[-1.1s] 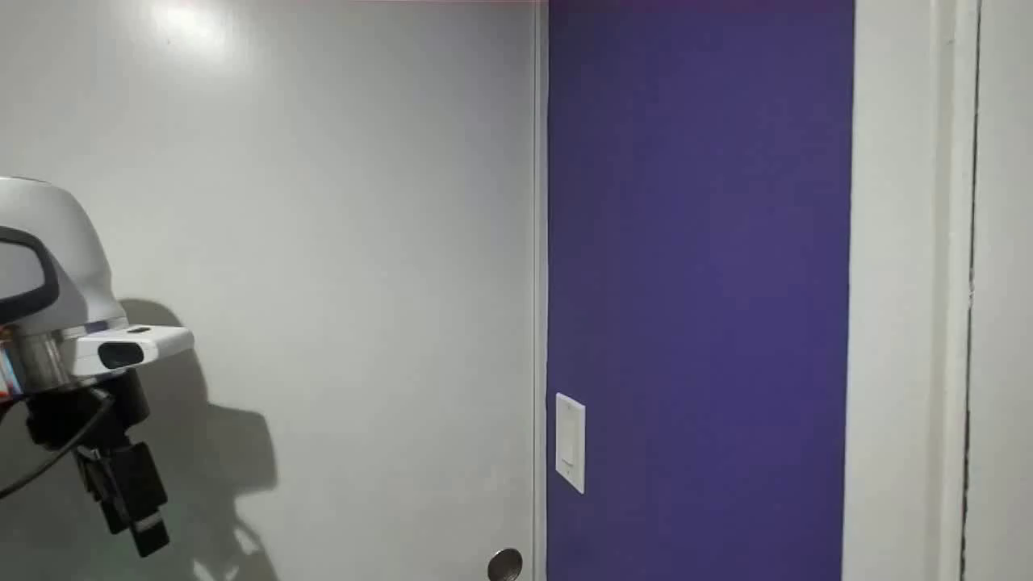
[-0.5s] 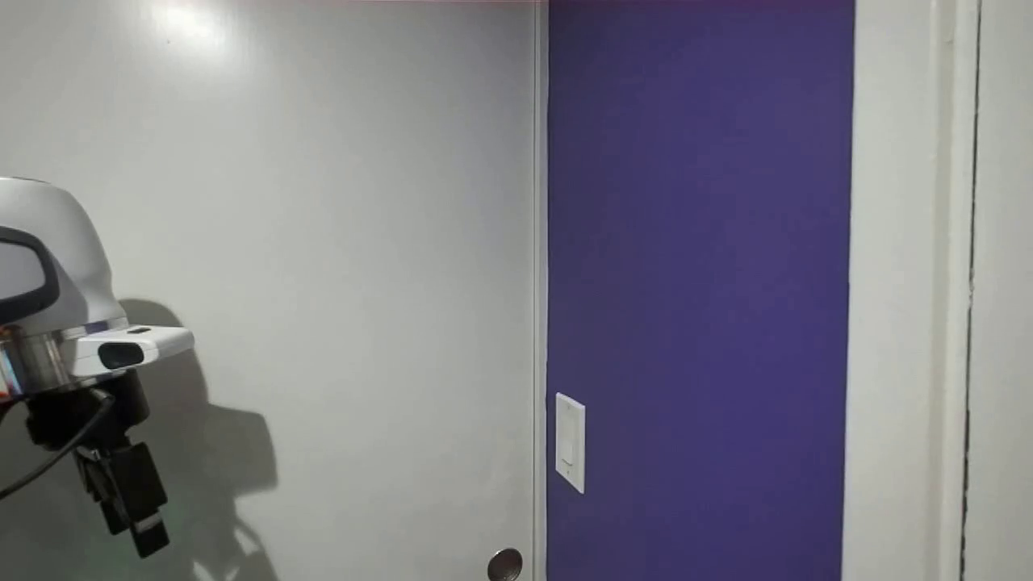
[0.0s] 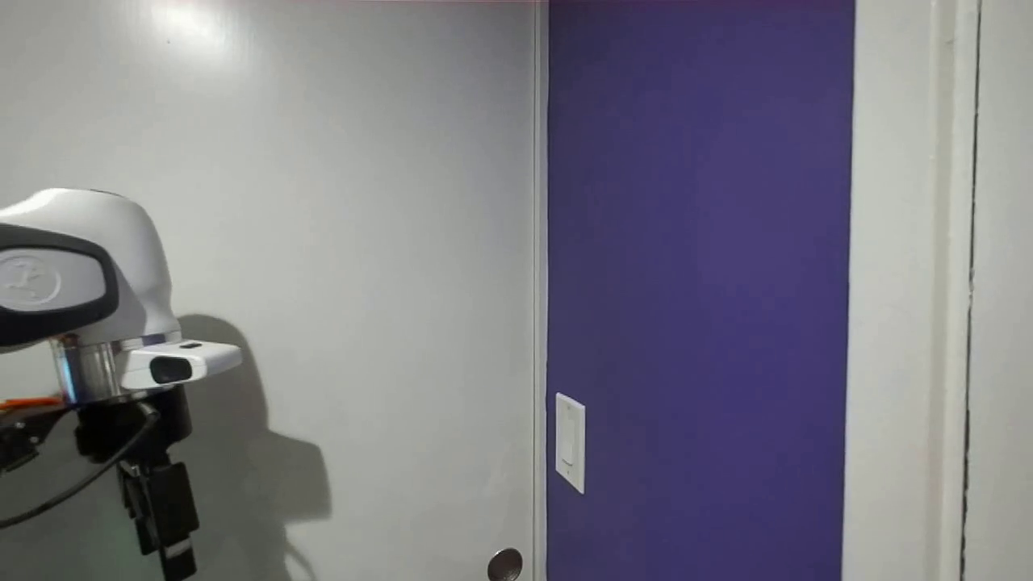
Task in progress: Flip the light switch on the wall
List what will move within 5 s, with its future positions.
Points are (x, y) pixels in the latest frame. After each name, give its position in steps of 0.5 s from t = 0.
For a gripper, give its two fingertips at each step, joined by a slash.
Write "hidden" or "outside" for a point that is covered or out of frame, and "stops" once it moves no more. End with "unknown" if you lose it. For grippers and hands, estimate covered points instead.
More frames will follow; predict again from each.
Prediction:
gripper: (183, 576)/(159, 550) outside/(268, 571) outside outside (504, 575)/(457, 557) (521, 562)/(475, 544) (530, 520)/(487, 499) (547, 485)/(505, 462) (558, 459)/(522, 440) (549, 452)/(535, 444) (551, 470)/(550, 470)

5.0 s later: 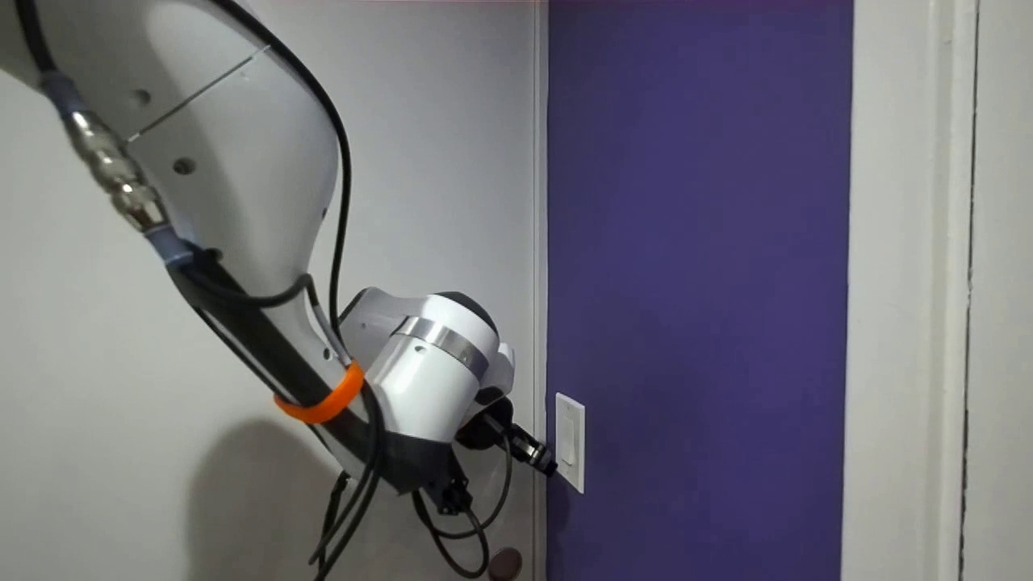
gripper: (551, 470)/(550, 470) (556, 472)/(556, 472) (555, 468)/(555, 467) (560, 463)/(559, 463) (560, 463)/(560, 463) (563, 464)/(562, 464) (564, 464)/(564, 464) (564, 456)/(551, 450) (545, 454)/(511, 437) (537, 488)/(494, 467) (533, 502)/(491, 482)

